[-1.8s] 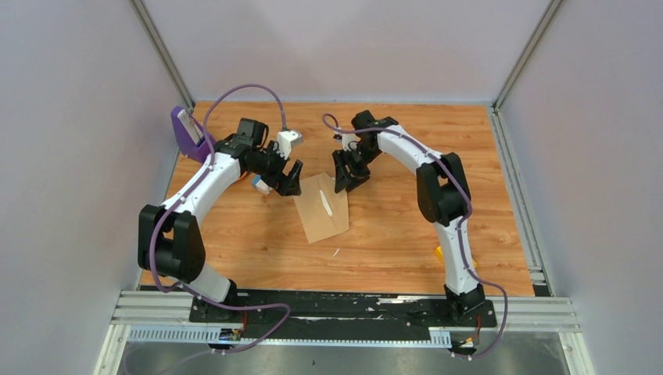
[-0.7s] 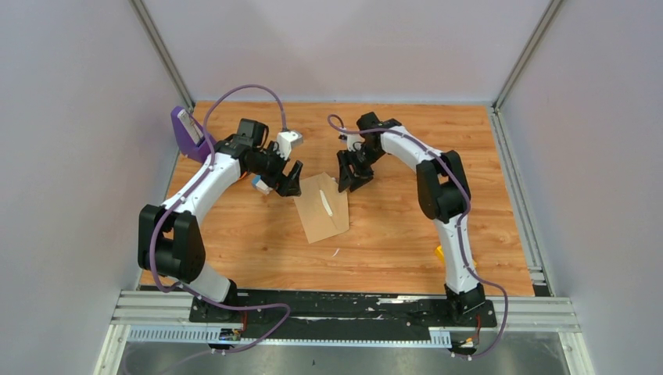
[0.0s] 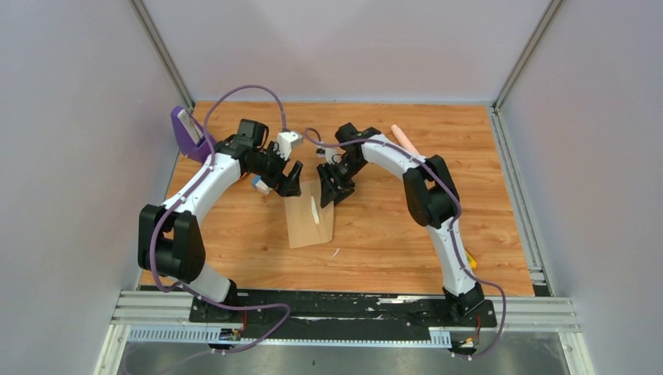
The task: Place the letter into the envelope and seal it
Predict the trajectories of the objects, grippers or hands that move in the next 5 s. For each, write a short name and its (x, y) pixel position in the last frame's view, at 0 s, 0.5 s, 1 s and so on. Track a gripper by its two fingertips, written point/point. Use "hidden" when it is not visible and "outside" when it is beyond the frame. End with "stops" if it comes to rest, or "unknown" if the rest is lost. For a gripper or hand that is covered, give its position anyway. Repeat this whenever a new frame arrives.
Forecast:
green and white glue stick: hidden hidden (330, 192) (331, 192) (337, 191) (356, 166) (377, 146) (383, 149) (382, 147) (388, 144) (393, 143)
white glue stick cap: hidden hidden (334, 199) (334, 199) (341, 197) (360, 174) (379, 157) (385, 159) (384, 158) (390, 155) (395, 153)
robot's left gripper: (284, 179)/(300, 193) (284, 180)/(300, 194) (278, 180)/(294, 192) (270, 189)/(286, 200) (271, 189)/(287, 201) (276, 189)/(292, 201) (321, 140)/(334, 157) (272, 199)/(291, 211) (272, 208)/(290, 212) (296, 204)/(310, 201) (294, 175)/(307, 183)
robot's right gripper: (322, 207)/(331, 206) (327, 195)/(337, 190) (334, 185)/(344, 180) (329, 188)/(339, 183) (333, 189)/(336, 187) (359, 166)/(363, 166) (361, 152)/(364, 153) (379, 142)/(381, 144) (379, 142)/(381, 144) (385, 140)/(387, 141) (389, 139)/(391, 140)

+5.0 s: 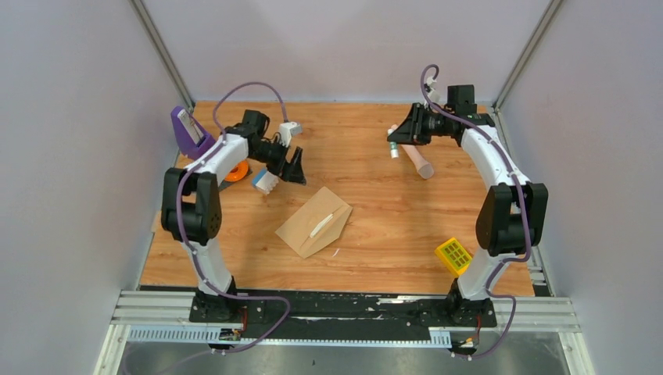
brown envelope: (315, 222) (315, 222) (315, 222) (323, 206) (332, 190) (335, 185) stops
green and white glue stick: (393, 143) (395, 142) (399, 143) (405, 142) (411, 141) (408, 139) (400, 139) (395, 144) (390, 148) (385, 152) (384, 152)
white glue stick cap: (395, 153) (397, 153) (401, 153) (407, 152) (413, 151) (409, 149) (401, 150) (394, 155) (388, 160) (383, 165) (382, 165)
robot's left gripper: (293, 174)/(306, 183) (287, 192)/(280, 220) (298, 218)/(283, 242) (314, 219)/(299, 242) (342, 202)/(332, 228) (341, 165)/(342, 194) (371, 151)/(377, 169) (388, 163)/(386, 172) (388, 165)/(386, 175) (391, 168)/(389, 177) (391, 172)/(391, 175)
robot's right gripper: (389, 139)/(392, 140) (392, 139)/(395, 140) (396, 139)/(399, 139) (399, 138)/(402, 139) (408, 137)/(411, 138) (406, 135)/(408, 137) (399, 134)/(400, 135) (394, 140)/(396, 140) (393, 143)/(394, 142) (383, 145)/(384, 145) (382, 145)/(383, 145)

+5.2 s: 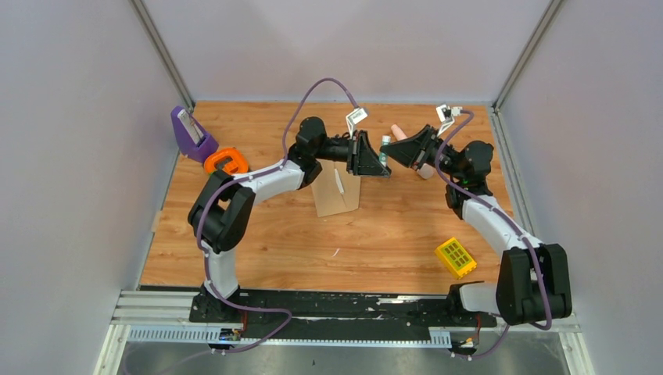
green and white glue stick: (384, 152) (376, 166) (363, 180) (359, 184) (359, 187) (364, 184) (386, 166) (385, 168) (388, 168) (391, 166) (392, 164)
white glue stick cap: (382, 165) (372, 177) (356, 188) (352, 191) (353, 193) (356, 190) (377, 170) (376, 173) (378, 172) (380, 169) (382, 167)
robot's left gripper: (391, 173)/(391, 174) (382, 182)/(382, 185) (357, 195)/(358, 199) (356, 199)/(356, 203) (356, 199)/(356, 203) (352, 188)/(352, 211) (355, 150)/(360, 169) (375, 170)/(377, 186) (379, 168)/(381, 183) (381, 169)/(384, 177) (382, 163)/(386, 172)
robot's right gripper: (382, 146)/(383, 145) (385, 140)/(391, 136) (376, 167)/(379, 163) (358, 182)/(362, 177) (358, 186)/(360, 183) (363, 183)/(365, 181) (387, 164)/(388, 163) (386, 165)/(387, 164) (386, 167)/(386, 166) (392, 163)/(392, 163) (397, 160)/(398, 161)

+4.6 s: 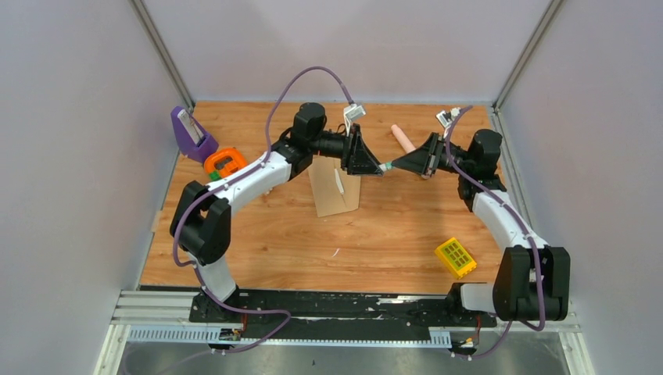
green and white glue stick: (392, 165) (393, 164) (394, 164) (394, 165) (395, 166) (416, 159) (421, 156) stops
white glue stick cap: (381, 168) (382, 167) (383, 166) (384, 167) (384, 168) (381, 176) (335, 152) hidden hidden hidden hidden
robot's left gripper: (382, 166)/(384, 173) (383, 164)/(386, 173) (385, 169)/(388, 174) (385, 169)/(388, 174) (386, 171)/(387, 172) (380, 178)/(381, 180) (331, 152)/(334, 156) (272, 180)/(272, 185) (286, 206)/(285, 211) (289, 202)/(289, 206) (281, 193)/(280, 198)
robot's right gripper: (393, 161)/(393, 161) (397, 159)/(398, 160) (397, 159)/(397, 160) (396, 160)/(396, 161) (395, 162)/(395, 163) (416, 154)/(416, 156) (422, 151)/(422, 152) stops

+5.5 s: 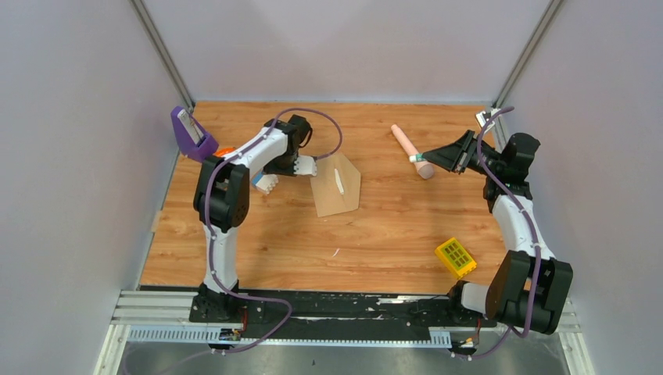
green and white glue stick: (423, 157) (423, 157) (422, 157) (422, 157) (413, 160) (391, 171) (376, 183) stops
robot's left gripper: (265, 169)/(265, 174) (260, 173)/(260, 178) (260, 176)/(259, 184) (261, 166)/(258, 190) (278, 115)/(285, 146) (346, 141)/(349, 165) (375, 168)/(374, 188) (378, 183)/(378, 198) (378, 191)/(379, 195) stops
robot's right gripper: (423, 153)/(424, 154) (423, 153)/(424, 154) (423, 154)/(423, 155) (422, 154)/(423, 155) (416, 155)/(417, 156) (389, 169)/(389, 168) (376, 181)/(376, 179) (377, 182)/(377, 180) (375, 182)/(375, 179) (378, 183)/(377, 175) (387, 178)/(386, 172)

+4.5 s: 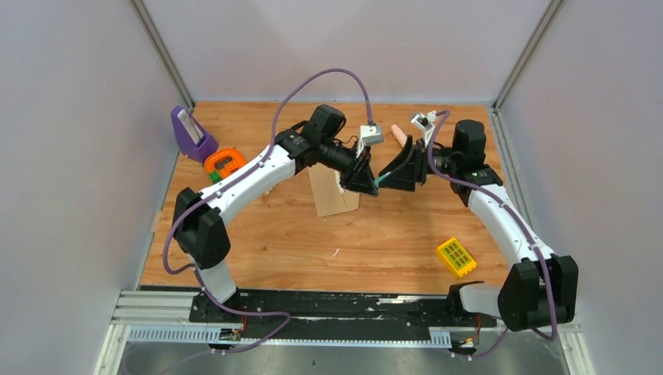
green and white glue stick: (379, 180) (378, 183) (378, 183) (376, 184) (373, 187) (371, 189) (368, 182) (371, 193) (372, 205) (370, 213) (371, 215)
robot's left gripper: (378, 191)/(378, 194) (377, 191)/(377, 195) (376, 191)/(377, 195) (375, 187)/(376, 202) (377, 185)/(378, 198) (377, 188)/(378, 193) (375, 181)/(376, 186) (377, 189)/(377, 193) (378, 208)/(377, 212) (376, 213)/(375, 217) (377, 217)/(376, 221)
robot's right gripper: (379, 182)/(378, 174) (387, 178)/(386, 172) (386, 180)/(386, 176) (384, 180)/(384, 178) (380, 183)/(380, 181) (379, 183)/(379, 181) (376, 175)/(378, 175) (378, 180)/(383, 172) (387, 211)/(385, 189) (384, 219)/(380, 200) (381, 215)/(380, 208)

